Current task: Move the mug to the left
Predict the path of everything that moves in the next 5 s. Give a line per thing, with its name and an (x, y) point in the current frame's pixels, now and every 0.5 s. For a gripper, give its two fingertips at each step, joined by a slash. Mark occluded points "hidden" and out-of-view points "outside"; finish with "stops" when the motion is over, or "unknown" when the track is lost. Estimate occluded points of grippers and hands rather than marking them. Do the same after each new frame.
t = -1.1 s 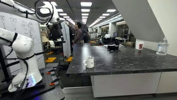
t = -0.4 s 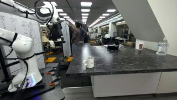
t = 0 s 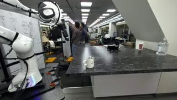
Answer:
white mug: (89, 62) (89, 62) (89, 62) (89, 62) (89, 62) (89, 62) (89, 62) (88, 62) (85, 56) (84, 54) (89, 54)
gripper: (69, 41)/(67, 40) (78, 47)/(75, 46) (87, 52)/(82, 52) (90, 56)/(84, 55) (90, 57)/(83, 57) (88, 62)/(83, 61) (87, 63)/(85, 62) (86, 62)/(85, 62) (83, 56)/(83, 56) (82, 54)/(81, 54) (87, 54)/(86, 54)

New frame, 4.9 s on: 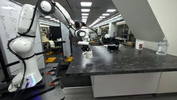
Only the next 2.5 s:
white mug: (88, 54) (92, 55) (94, 56) stops
gripper: (86, 54)/(86, 54) (90, 55)/(89, 55) (92, 56)/(91, 56) (93, 55)/(90, 55) (94, 49)/(89, 49) (92, 43)/(86, 43)

